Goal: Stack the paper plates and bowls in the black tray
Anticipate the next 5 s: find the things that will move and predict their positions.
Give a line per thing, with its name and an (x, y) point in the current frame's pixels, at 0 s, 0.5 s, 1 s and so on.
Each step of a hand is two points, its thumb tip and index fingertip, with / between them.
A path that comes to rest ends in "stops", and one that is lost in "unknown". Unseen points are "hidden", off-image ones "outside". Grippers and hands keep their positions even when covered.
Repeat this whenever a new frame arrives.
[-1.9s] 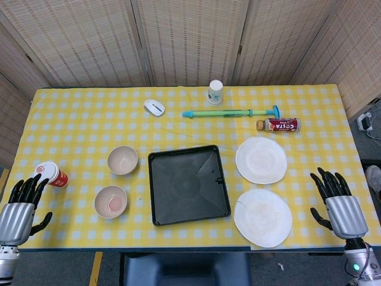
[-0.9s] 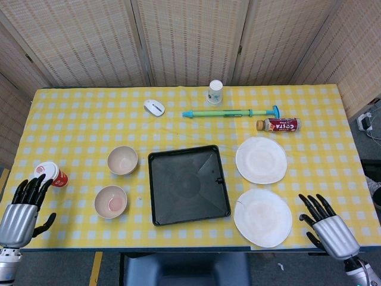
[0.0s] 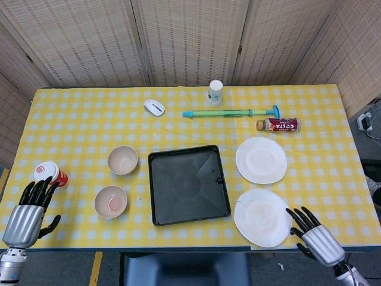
white paper plate: (263, 217) (263, 217) (263, 217) (262, 216) (264, 209) (258, 199) (238, 193) (207, 191) (189, 187) stops
left hand: (59, 216)/(58, 182) (61, 218)/(61, 184) (59, 217)/(58, 183) (57, 216)/(55, 182) (54, 214)/(52, 181) (52, 214)/(50, 180) (50, 214)/(47, 179) (49, 213)/(45, 178) (49, 212)/(45, 177) (51, 212)/(48, 177) (53, 213)/(50, 178)
right hand: (298, 244)/(292, 233) (294, 242)/(289, 232) (289, 240)/(284, 229) (286, 234)/(281, 227) (286, 227)/(283, 220) (281, 220)/(279, 213) (262, 212)/(259, 206) (227, 205)/(224, 200) (207, 198)/(203, 193) (203, 193)/(193, 180) (207, 194)/(195, 176)

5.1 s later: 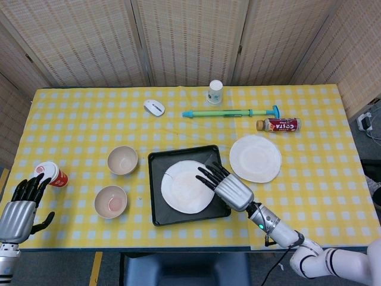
white paper plate: (255, 159) (255, 159) (255, 159) (255, 159) (255, 159) (255, 159) (255, 158) (255, 155) (250, 155) (225, 161) (196, 171)
left hand: (53, 213)/(50, 178) (57, 215)/(55, 181) (60, 212)/(59, 178) (61, 212)/(60, 178) (61, 212)/(61, 178) (60, 212)/(60, 178) (59, 212)/(57, 177) (57, 211)/(55, 177) (56, 212)/(54, 177) (51, 211)/(48, 176) (48, 211)/(43, 176)
right hand: (208, 194)/(196, 176) (257, 194)/(246, 176) (277, 192)/(273, 179) (274, 190)/(271, 179) (270, 187)/(268, 177) (265, 184)/(264, 176) (262, 181)/(262, 176) (264, 176)/(264, 171) (263, 173)/(263, 169) (240, 180)/(239, 176) (212, 189)/(210, 184)

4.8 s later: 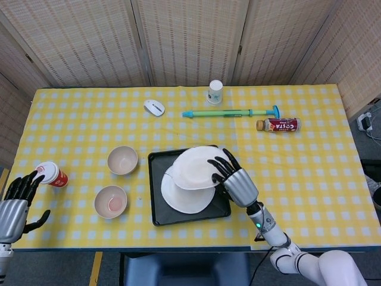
white paper plate: (201, 168) (189, 176) (187, 181) stops
beige bowl with pink bottom: (111, 202) (111, 202) (111, 202) (111, 202) (111, 202) (111, 202) (111, 202) (111, 202) (111, 202) (114, 201) (121, 202)
left hand: (49, 211)/(44, 176) (46, 210)/(41, 175) (48, 210)/(42, 175) (47, 209)/(41, 175) (53, 213)/(50, 178) (72, 225)/(75, 191) (93, 232)/(99, 210) (105, 229)/(111, 216) (110, 223)/(114, 213) (111, 219)/(114, 213) (114, 217)/(116, 214)
right hand: (217, 186)/(214, 182) (205, 192)/(202, 188) (204, 197)/(199, 191) (205, 197)/(195, 185) (228, 203)/(219, 178) (264, 208)/(261, 177) (281, 209)/(280, 178) (279, 210)/(277, 178) (278, 210)/(275, 178) stops

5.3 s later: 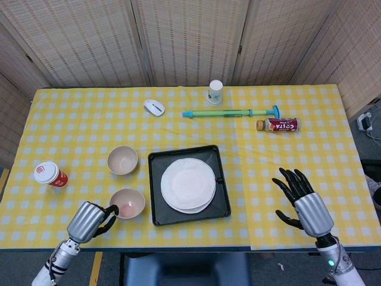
beige bowl with pink bottom: (127, 204) (143, 199) (168, 189) (186, 182) (191, 176) (193, 180) (190, 185) stops
left hand: (115, 217)/(117, 214) (131, 214)/(133, 210) (157, 203)/(160, 200) (176, 193)/(178, 190) (182, 187)/(185, 183) (185, 193)/(191, 168) (175, 197)/(182, 164) (109, 199)/(111, 171) (72, 202)/(70, 177) (109, 190)/(112, 170) (125, 183)/(127, 171)
right hand: (276, 211)/(273, 179) (280, 214)/(278, 181) (280, 216)/(279, 182) (287, 214)/(289, 179) (290, 212)/(293, 177) (291, 211)/(294, 176) (286, 214)/(287, 180) (277, 216)/(272, 186) (255, 214)/(246, 190) (268, 214)/(264, 189) (272, 211)/(268, 186)

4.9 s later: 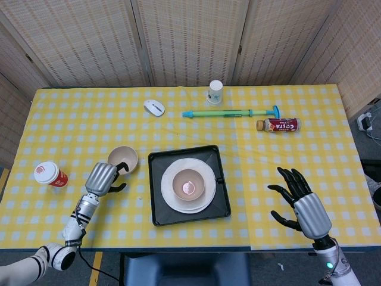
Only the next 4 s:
beige bowl: (123, 160) (123, 160) (129, 161) (142, 164) (164, 173) (182, 178) (187, 181) (188, 183) (189, 184)
left hand: (125, 184)/(127, 170) (127, 178)/(128, 171) (130, 176)/(131, 172) (136, 179)/(137, 175) (153, 188)/(154, 184) (171, 193)/(172, 189) (176, 196)/(177, 192) (178, 200)/(184, 189) (144, 198)/(150, 170)
right hand: (271, 212)/(268, 187) (273, 210)/(270, 184) (274, 209)/(270, 184) (273, 212)/(270, 187) (276, 217)/(273, 191) (283, 215)/(283, 188) (287, 213)/(287, 186) (287, 212)/(288, 185) (292, 211)/(298, 174)

